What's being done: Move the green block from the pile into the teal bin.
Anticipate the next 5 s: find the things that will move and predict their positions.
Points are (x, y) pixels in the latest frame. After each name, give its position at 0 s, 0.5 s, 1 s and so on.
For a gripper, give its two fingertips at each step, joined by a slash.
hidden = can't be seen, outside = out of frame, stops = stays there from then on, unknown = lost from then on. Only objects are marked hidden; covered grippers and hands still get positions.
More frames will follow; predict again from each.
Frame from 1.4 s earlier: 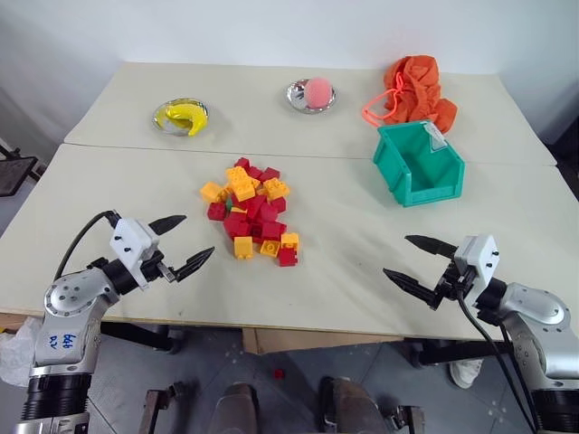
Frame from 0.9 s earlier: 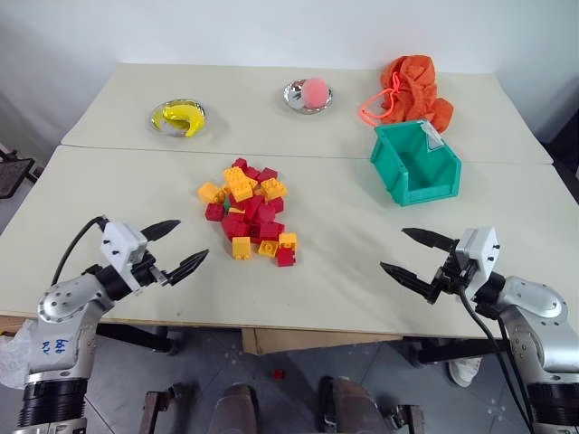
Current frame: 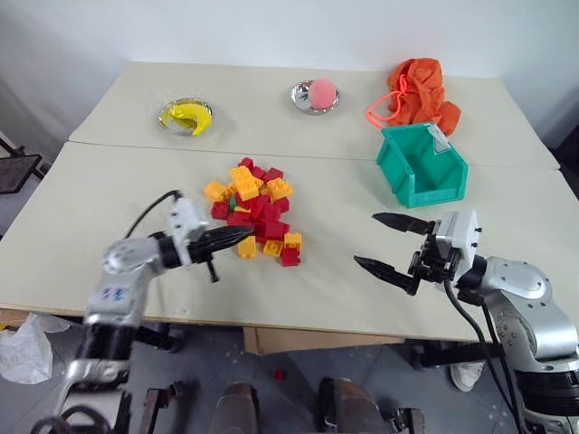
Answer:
green block: (238, 201) (237, 200) (236, 201) (238, 200) (239, 200) (236, 201) (237, 203) (238, 204) (319, 227) (387, 256) (385, 266)
yellow block: (246, 187) (224, 159) (219, 150) stops
red block: (244, 200) (217, 174) (217, 168) stops
yellow block: (246, 247) (243, 247) (243, 250) (243, 253) (243, 255) (240, 257) (240, 257) (241, 257) hidden hidden (242, 257)
left gripper: (252, 229)/(252, 232) (234, 186)/(231, 191) (259, 214)/(257, 218) (228, 216)/(236, 230) (179, 206)/(200, 233) (195, 195)/(213, 224) (214, 197)/(227, 221) (234, 199)/(241, 218) (319, 216)/(322, 239) (377, 234)/(375, 261) (315, 198)/(312, 239)
right gripper: (372, 216)/(354, 257) (371, 212)/(350, 252) (368, 212)/(346, 250) (364, 212)/(343, 250) (360, 212)/(341, 250) (360, 209)/(341, 248) (363, 208)/(342, 246) (366, 207)/(343, 244) (421, 229)/(390, 262) (472, 256)/(435, 283) (466, 259)/(436, 291)

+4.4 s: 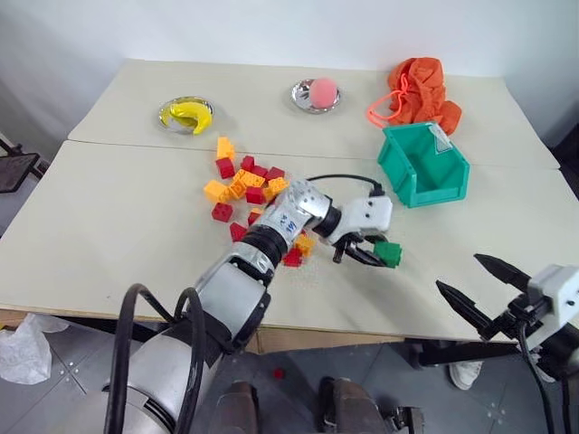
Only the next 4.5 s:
green block: (387, 254) (385, 264) (388, 269) (384, 263) (376, 255) (372, 251) (370, 247) (377, 223) (398, 197) (419, 176)
yellow block: (225, 148) (221, 150) (224, 148) (224, 148) (219, 150) (218, 150) (220, 149) (221, 149) (215, 150) (212, 150)
red block: (225, 167) (221, 168) (224, 167) (224, 167) (220, 169) (218, 169) (220, 168) (221, 168) (216, 169) (213, 169)
left gripper: (389, 241)/(388, 265) (327, 205)/(325, 243) (270, 212)/(270, 257) (255, 226)/(255, 273) (256, 219)/(258, 268) (259, 223)/(261, 271) (259, 223)/(262, 270) (260, 211)/(268, 256) (245, 198)/(261, 236) (223, 191)/(247, 223)
right gripper: (473, 255)/(435, 281) (467, 258)/(436, 290) (419, 249)/(401, 284) (391, 256)/(385, 273) (400, 261)/(398, 270) (396, 241)/(393, 266) (376, 238)/(374, 261) (376, 210)/(367, 231) (406, 165)/(384, 190) (422, 147)/(394, 183)

